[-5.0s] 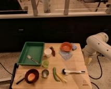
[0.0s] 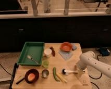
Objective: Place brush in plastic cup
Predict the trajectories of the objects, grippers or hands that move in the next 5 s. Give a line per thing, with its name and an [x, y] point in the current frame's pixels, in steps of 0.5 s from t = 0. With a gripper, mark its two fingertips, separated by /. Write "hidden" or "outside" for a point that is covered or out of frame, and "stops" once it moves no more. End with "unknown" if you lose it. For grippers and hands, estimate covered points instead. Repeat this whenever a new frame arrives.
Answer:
white dish brush: [72, 72] [71, 71] [70, 70] [69, 69] [68, 69] [67, 68] [66, 67] [64, 67] [61, 66] [58, 66] [56, 67]
robot's right gripper: [79, 77]/[77, 65] [79, 76]/[77, 67] [79, 73]/[79, 70] [80, 70]/[79, 69] [79, 68]/[78, 67] [76, 66]/[75, 65] [73, 65]/[72, 63] [70, 64]/[69, 63] [67, 63]/[67, 62] [64, 63]/[63, 62] [61, 64]/[60, 63]

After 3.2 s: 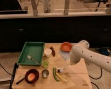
white dish brush: [66, 67] [63, 66] [60, 66] [56, 66] [55, 67] [53, 69] [51, 70] [50, 70] [49, 70] [48, 69] [46, 68]
steel cup: [45, 74] [45, 74] [45, 74] [45, 74] [44, 74] [42, 76] [41, 78] [40, 80] [40, 81] stops
robot's right gripper: [72, 64]/[71, 63] [69, 63]/[69, 62] [66, 63]/[65, 62] [62, 63]/[61, 62] [59, 64]/[58, 63] [58, 65]/[57, 64] [56, 66]/[56, 65] [55, 68]/[54, 66] [54, 67]/[54, 66] [54, 65]/[53, 64] [52, 64]/[52, 63]

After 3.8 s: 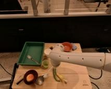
white dish brush: [49, 71] [49, 70] [47, 68] [44, 67] [43, 65] [42, 64] [42, 64] [43, 64] [43, 64] [44, 66] [46, 69]
robot's right gripper: [54, 68]/[54, 67] [54, 66]/[54, 65] [53, 64]/[53, 63] [50, 63]/[49, 63] [48, 62]/[48, 61] [48, 60]/[47, 60] [48, 61]/[47, 60] [48, 61]/[48, 60] [50, 64]/[46, 58] [51, 66]/[46, 56] [52, 66]/[46, 56]

